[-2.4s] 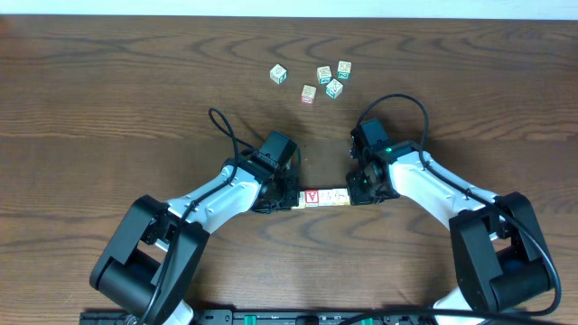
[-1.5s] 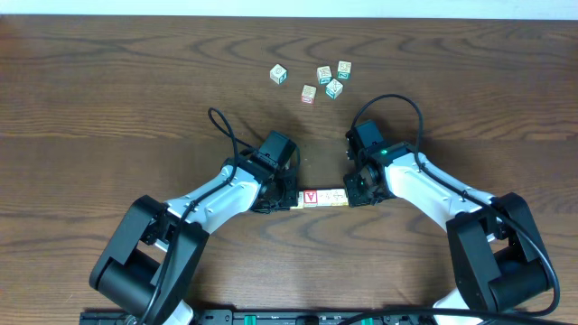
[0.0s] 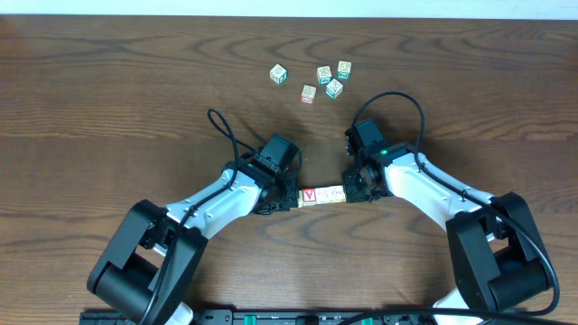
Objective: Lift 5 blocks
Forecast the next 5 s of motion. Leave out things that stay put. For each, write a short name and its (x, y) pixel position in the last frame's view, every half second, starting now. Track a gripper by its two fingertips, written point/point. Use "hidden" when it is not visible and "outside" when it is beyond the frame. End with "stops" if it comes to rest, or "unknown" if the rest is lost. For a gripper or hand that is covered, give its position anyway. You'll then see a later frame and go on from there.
robot's right gripper: (356, 192)/(356, 192) (356, 192)/(356, 192) (355, 190)/(355, 190) (356, 191)/(356, 191) (356, 192)/(356, 192) (357, 195)/(357, 195) (351, 203)/(351, 203) (351, 204)/(351, 204) (351, 204)/(351, 204) (352, 203)/(352, 203) (352, 197)/(352, 197)

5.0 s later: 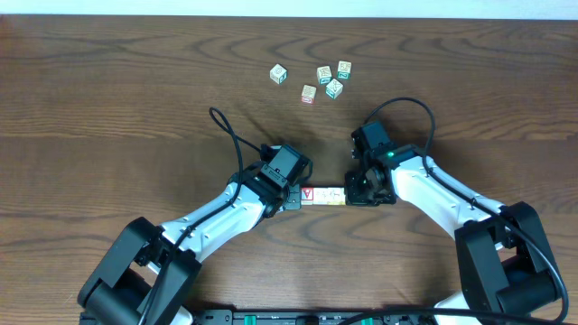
yellow-edged wooden block: (293, 196) (294, 193) (294, 193) (294, 193) (294, 191) (295, 189) (296, 188) stops
red letter A block: (307, 196) (308, 193) (308, 193) (308, 191) (309, 190) (310, 188) (311, 188) stops
white wooden number block: (321, 196) (322, 193) (322, 193) (322, 191) (323, 189) (325, 188) (326, 188) stops
white wooden picture block: (334, 196) (336, 193) (336, 193) (337, 190) (337, 188) (339, 188) (340, 188) stops
pale wooden block: (348, 196) (350, 193) (350, 193) (350, 190) (351, 188) (352, 188) (354, 188) stops
robot's left gripper: (284, 192)/(285, 192) (286, 190)/(287, 190) (286, 190)/(287, 190) (285, 190)/(286, 190) (286, 189)/(287, 189) (288, 184)/(289, 184) (289, 184)/(290, 184) (289, 184)/(291, 184) (290, 181)/(291, 182) stops
robot's right gripper: (352, 197)/(352, 197) (352, 196)/(352, 196) (353, 194)/(353, 194) (354, 188)/(354, 188) (356, 190)/(356, 190) (357, 190)/(357, 190) (359, 194)/(359, 194) (359, 194)/(359, 194) (360, 189)/(360, 189) stops

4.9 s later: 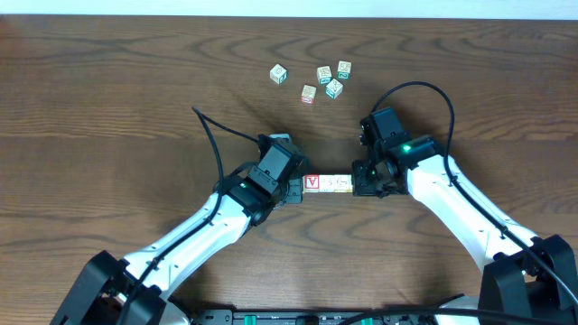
robot's left gripper: (289, 179)/(290, 179) (289, 178)/(290, 178) (289, 177)/(291, 177) (288, 174)/(290, 174) (289, 171)/(290, 171) stops

